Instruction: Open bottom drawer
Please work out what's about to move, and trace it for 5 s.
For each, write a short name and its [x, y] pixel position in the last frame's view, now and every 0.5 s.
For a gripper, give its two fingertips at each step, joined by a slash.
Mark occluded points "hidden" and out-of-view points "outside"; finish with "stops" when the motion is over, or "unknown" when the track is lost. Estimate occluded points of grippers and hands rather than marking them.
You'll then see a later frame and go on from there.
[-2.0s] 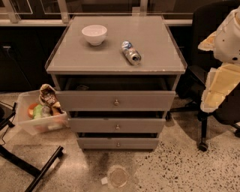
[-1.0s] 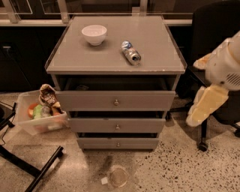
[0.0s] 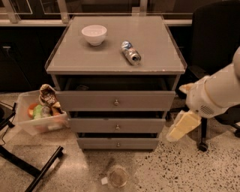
robot gripper with yellow fingers: [170, 139]/[180, 88] [158, 158]/[170, 115] [138, 169]/[153, 134] [135, 168]/[152, 134] [133, 164]/[149, 134] [131, 159]/[146, 135] [127, 158]/[142, 140] [124, 156]/[138, 139] [121, 155]/[135, 138] [119, 151]/[134, 136] [118, 147]/[133, 134]

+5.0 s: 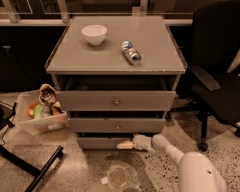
gray wooden drawer: [118, 140] [118, 140] [118, 141] [118, 141] [118, 142] [118, 143] [118, 144] [118, 144] [118, 144] [118, 146] [118, 148]
robot gripper with yellow fingers: [118, 147]/[133, 134] [118, 145]/[133, 135] [118, 146]/[134, 136] [119, 146]/[135, 136] [120, 147]/[136, 137] [121, 148]/[137, 138] [121, 150]/[137, 140] [122, 150]/[137, 140] [122, 151]/[137, 140] [121, 156]/[135, 144] [121, 160]/[133, 148]

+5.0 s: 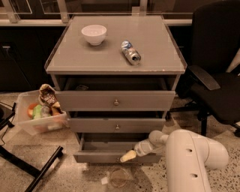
gray wooden drawer: [118, 148] [118, 148] [118, 148] [118, 149] [118, 151] [118, 154] [118, 157] [118, 159] [118, 161] [118, 162] [118, 164]
robot gripper with yellow fingers: [121, 160]/[133, 148] [120, 161]/[132, 148] [121, 162]/[132, 149] [123, 163]/[132, 151] [127, 165]/[134, 154] [129, 166]/[135, 156] [131, 168]/[135, 158] [131, 172]/[136, 162] [131, 175]/[136, 165] [131, 178]/[136, 167] [132, 180]/[136, 170]

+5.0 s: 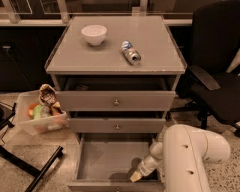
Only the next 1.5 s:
robot gripper with yellow fingers: [132, 180]/[136, 170] [129, 187]/[136, 173] [127, 190]/[137, 174] [126, 189]/[137, 174]

